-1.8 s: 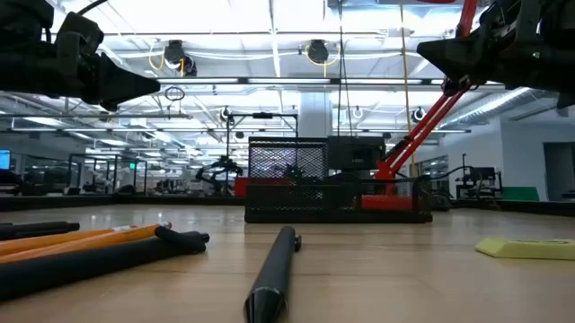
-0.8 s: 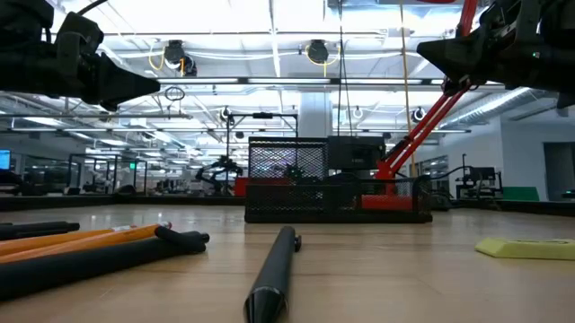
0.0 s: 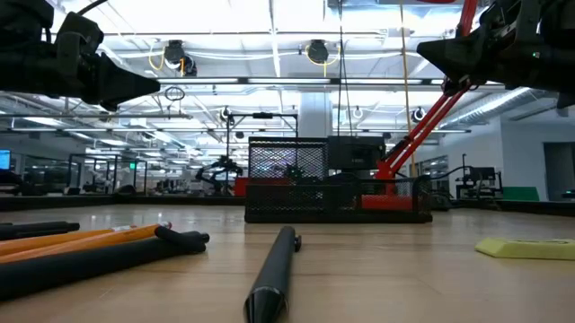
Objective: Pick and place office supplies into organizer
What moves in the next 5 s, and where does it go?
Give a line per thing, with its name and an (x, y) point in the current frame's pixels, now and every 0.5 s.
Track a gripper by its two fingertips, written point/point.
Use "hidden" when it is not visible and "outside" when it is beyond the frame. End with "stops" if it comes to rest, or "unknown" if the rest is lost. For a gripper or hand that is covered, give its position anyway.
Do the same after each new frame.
robot's left gripper: (162, 88)/(162, 86) (162, 87)/(162, 86) (162, 88)/(162, 86) (162, 88)/(162, 86) (162, 87)/(162, 86) (163, 74)/(162, 73) (162, 64)/(162, 63) (155, 40)/(155, 38) (158, 49)/(159, 48) stops
robot's right gripper: (420, 56)/(420, 56) (420, 56)/(420, 56) (420, 56)/(420, 56) (420, 56)/(420, 56) (420, 53)/(420, 53) (421, 51)/(421, 51) (411, 46)/(410, 48) (483, 38)/(466, 47) outside/(543, 119) outside outside

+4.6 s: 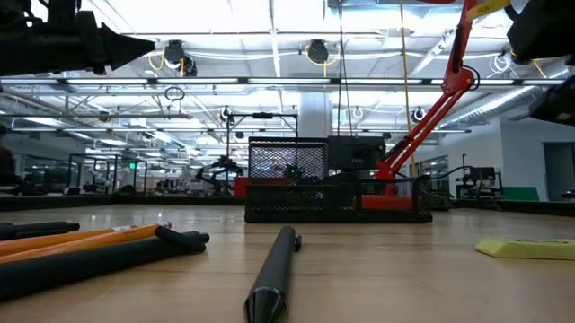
black binder clip: hidden hidden hidden hidden hidden hidden hidden hidden (412, 108) (342, 106) (293, 152)
robot's right gripper: outside outside outside outside outside outside outside outside (485, 130)/(484, 130) (345, 100)/(345, 100) (302, 147)/(302, 147)

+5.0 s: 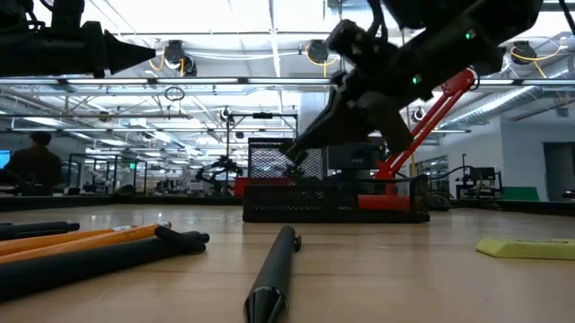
black mesh desk organizer: (331, 188) (331, 188) (331, 188) (330, 188) (328, 188) (327, 188) (327, 188) (349, 188) (357, 188) stops
black binder clip: (293, 152) (294, 170) (297, 195) (298, 205) (298, 205) (297, 205) (297, 205) (316, 205) (323, 206) stops
robot's right gripper: (302, 147)/(302, 147) (304, 162)/(304, 161) (302, 167)/(302, 166) (295, 158)/(295, 155) (290, 154)/(290, 154) (295, 151)/(295, 151) (362, 173)/(362, 173) (398, 195)/(398, 195) (378, 173)/(378, 173) (461, 94)/(461, 94) outside

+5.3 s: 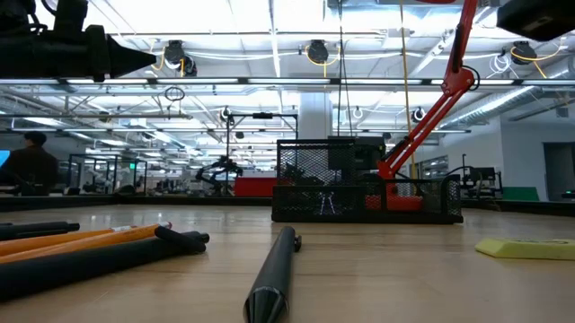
robot's right gripper: outside outside outside outside outside outside outside outside outside outside (394, 66)/(393, 66)

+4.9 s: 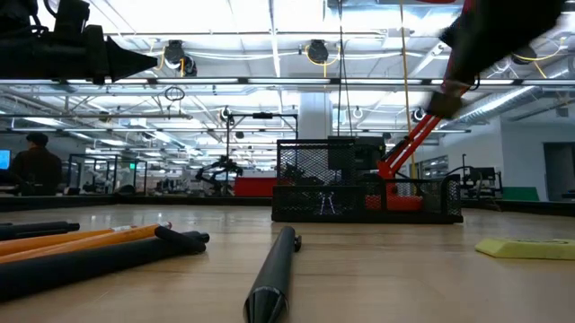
black binder clip: (444, 106) (331, 94) (310, 147) (310, 179) (307, 193) (304, 205) stops
robot's right gripper: (433, 85)/(433, 85) (328, 79)/(328, 79) (315, 144)/(315, 144) (317, 171)/(317, 171) (315, 172)/(314, 168) (315, 103)/(314, 101) outside outside/(547, 23) outside outside outside

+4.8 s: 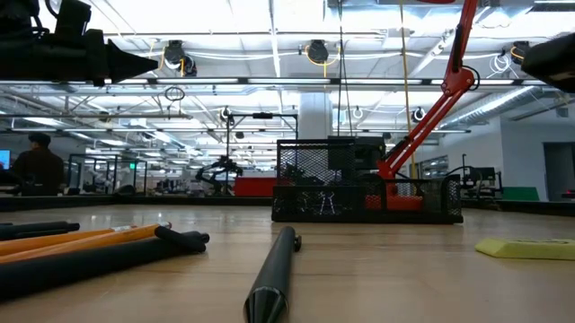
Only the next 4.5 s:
black binder clip: hidden hidden hidden hidden hidden (474, 159) (336, 139) (318, 154) (317, 182) (320, 202)
robot's right gripper: outside outside outside outside outside (439, 125)/(439, 125) (329, 124)/(329, 124) (316, 136)/(316, 136) (318, 163)/(318, 163) (318, 164)/(318, 163)

